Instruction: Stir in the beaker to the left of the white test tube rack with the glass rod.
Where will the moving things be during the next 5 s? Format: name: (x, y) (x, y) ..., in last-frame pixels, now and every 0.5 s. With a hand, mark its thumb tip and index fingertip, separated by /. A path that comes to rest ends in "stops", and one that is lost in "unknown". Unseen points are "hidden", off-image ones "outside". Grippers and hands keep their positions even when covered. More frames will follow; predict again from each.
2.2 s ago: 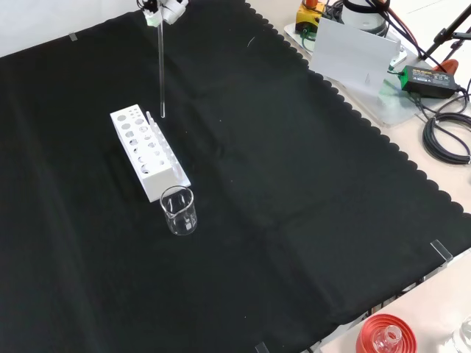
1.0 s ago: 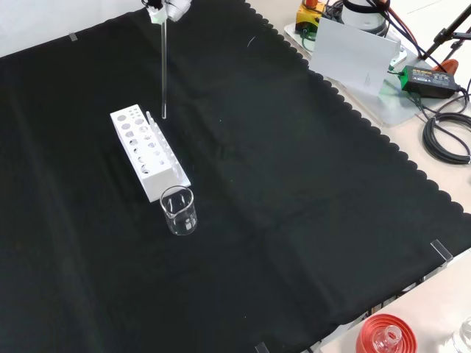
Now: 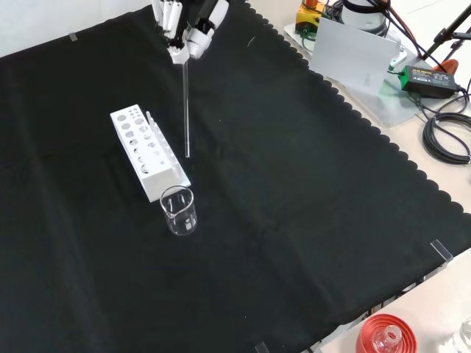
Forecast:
glass rod: (185, 101) (183, 121) (181, 127) (180, 147) (175, 160) (177, 168) (178, 176) (173, 183) (167, 184) (169, 176) (177, 171)
five-fingered robot hand: (189, 50)/(180, 57) (187, 71)/(178, 79) (184, 76)/(176, 86) (181, 99)/(173, 109) (174, 115)/(166, 125) (175, 124)/(168, 135) (176, 134)/(169, 144) (169, 143)/(161, 153) (163, 145)/(155, 155) (166, 136)/(158, 146) (176, 129)/(169, 139)

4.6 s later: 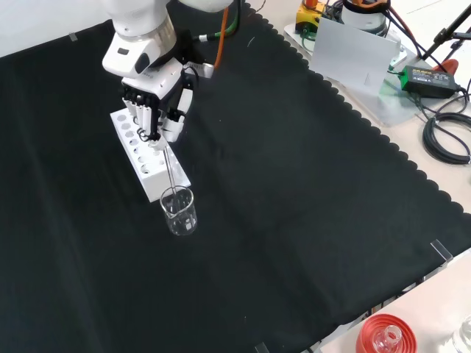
glass rod: (169, 174) (180, 170) (176, 182) (169, 184) (164, 182) (166, 176) (181, 176) (189, 180) (180, 183) (168, 181) (172, 176)
five-fingered robot hand: (167, 134)/(159, 144) (179, 128)/(171, 138) (175, 141)/(168, 152) (167, 143)/(160, 154) (160, 142)/(153, 153) (161, 136)/(153, 146) (180, 135)/(173, 145) (194, 140)/(186, 150) (182, 143)/(175, 153) (168, 140)/(160, 150) (172, 134)/(164, 144)

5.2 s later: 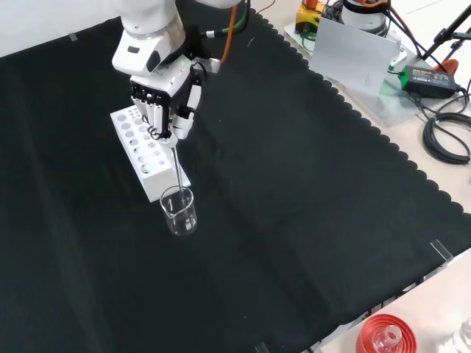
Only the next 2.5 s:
glass rod: (178, 174) (187, 175) (188, 180) (184, 184) (182, 178) (180, 175)
five-fingered robot hand: (177, 132)/(170, 142) (193, 133)/(185, 143) (193, 139)/(186, 149) (187, 144)/(179, 154) (184, 137)/(177, 147) (183, 133)/(175, 143)

